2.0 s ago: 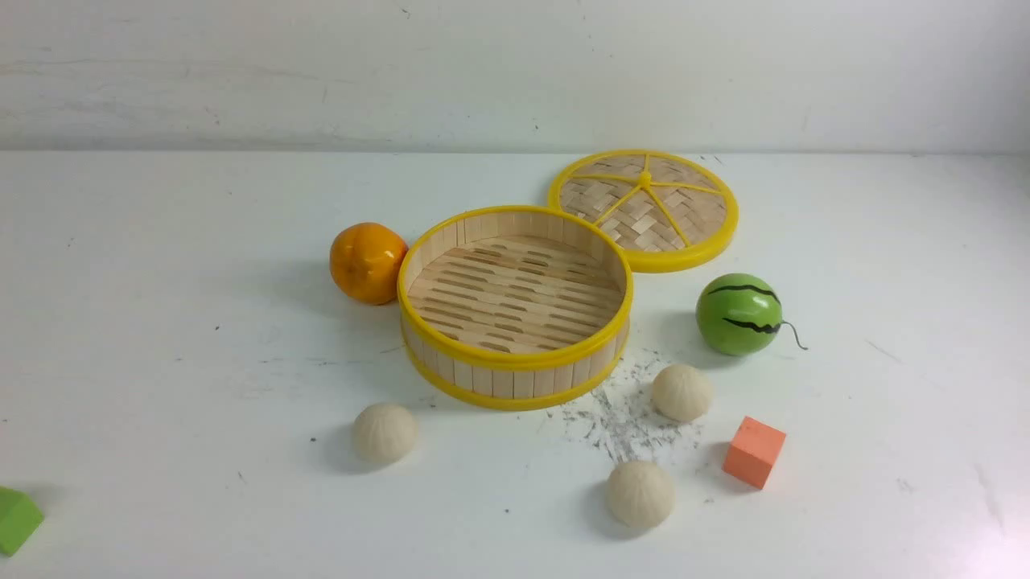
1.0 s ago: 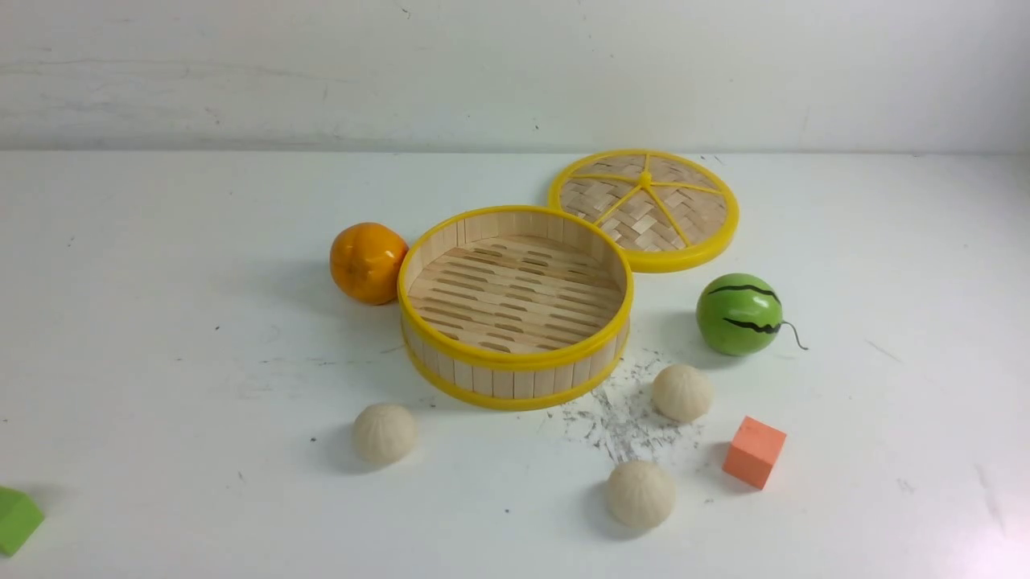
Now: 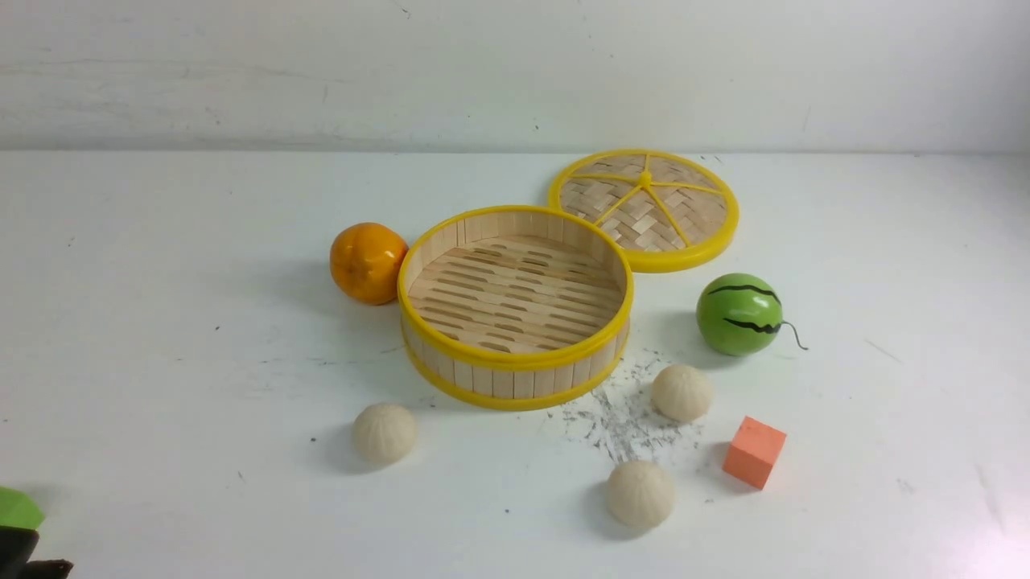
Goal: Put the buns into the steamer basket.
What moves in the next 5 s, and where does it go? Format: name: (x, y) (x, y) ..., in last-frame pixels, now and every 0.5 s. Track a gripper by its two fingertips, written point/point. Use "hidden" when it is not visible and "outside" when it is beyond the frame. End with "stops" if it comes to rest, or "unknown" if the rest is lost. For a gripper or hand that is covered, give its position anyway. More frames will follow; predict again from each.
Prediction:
white bun: (385, 434) (385, 434) (385, 434) (385, 434) (385, 434) (392, 383) (460, 257) (467, 307) stops
robot's left gripper: (45, 573)/(24, 541) outside (115, 481)/(116, 481) (251, 461)/(274, 473) (333, 385)/(401, 405) (382, 359)/(383, 360) (460, 261)/(462, 261) (435, 255)/(502, 266) outside (8, 227)/(8, 227) outside

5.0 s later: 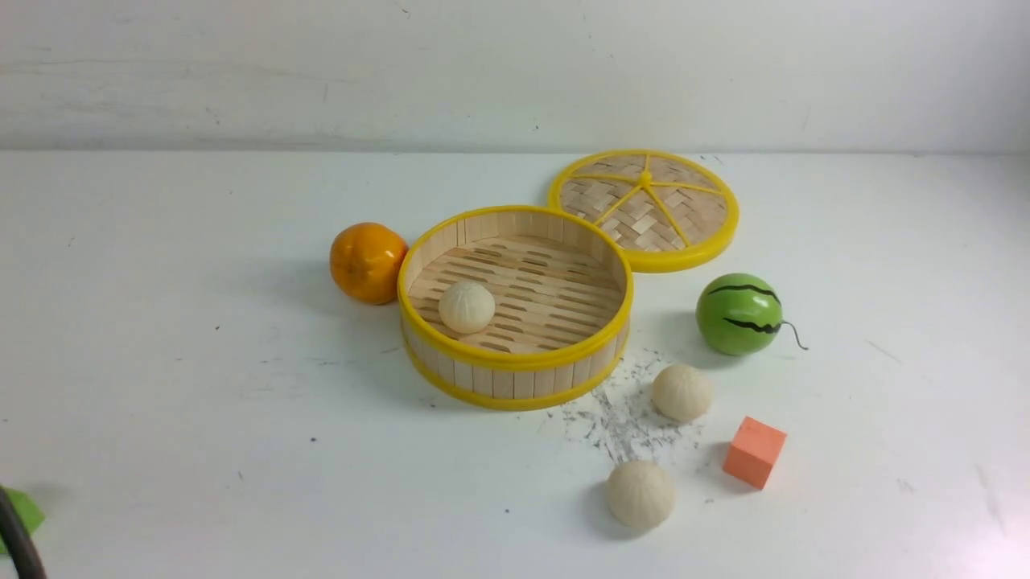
white bun: (639, 494) (639, 494) (639, 494) (639, 494) (639, 494) (639, 496) (595, 368) (555, 327) (537, 320) stops
robot's left gripper: outside (76, 553)/(76, 553) (88, 534)/(88, 534) (89, 534)/(89, 534) (89, 535)/(89, 535) (88, 535)/(89, 535) (88, 535)/(90, 536) (97, 554)/(101, 555) stops
robot's right gripper: outside outside outside (841, 419)/(842, 416) (641, 471)/(679, 421) (618, 504)/(647, 468) (600, 374)/(602, 371) (535, 310)/(544, 304) (530, 282)/(591, 246) (660, 265)/(719, 236) (674, 404)/(728, 380)

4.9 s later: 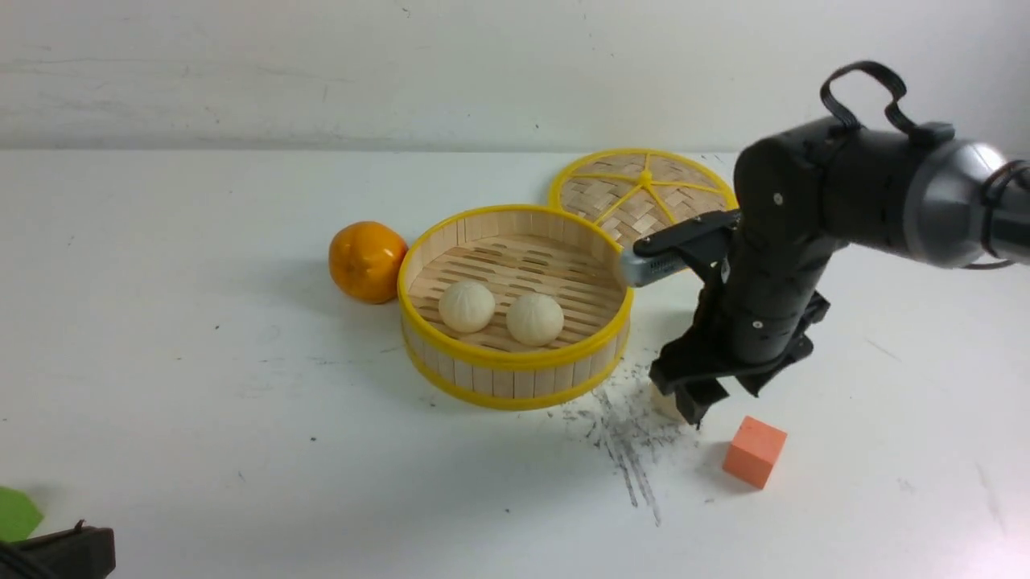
white bun: (681, 392) (686, 396) (656, 353) (626, 310) (609, 289) stops
robot's right gripper: (684, 410)/(739, 384) (655, 400)/(703, 379) (651, 252)/(656, 251) (595, 272)/(614, 265) (580, 244)/(632, 226) (778, 9)/(779, 8) (1016, 141)/(1017, 141) (1026, 402)/(1028, 401) outside outside outside

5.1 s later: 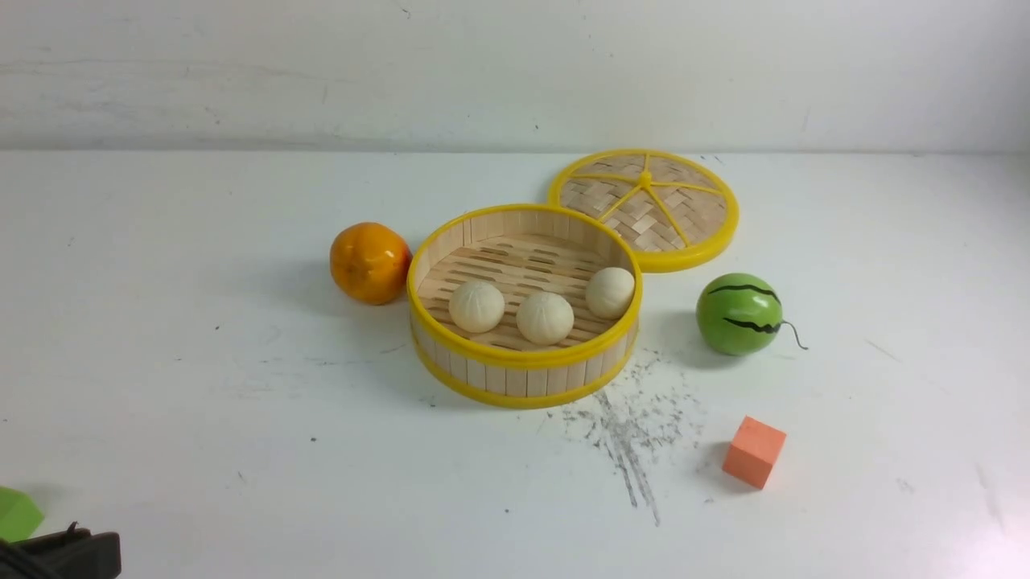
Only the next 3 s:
robot's left gripper: (87, 554)/(109, 557) (86, 553)/(110, 557) (79, 558)/(103, 563) (11, 528)/(11, 528) outside stops

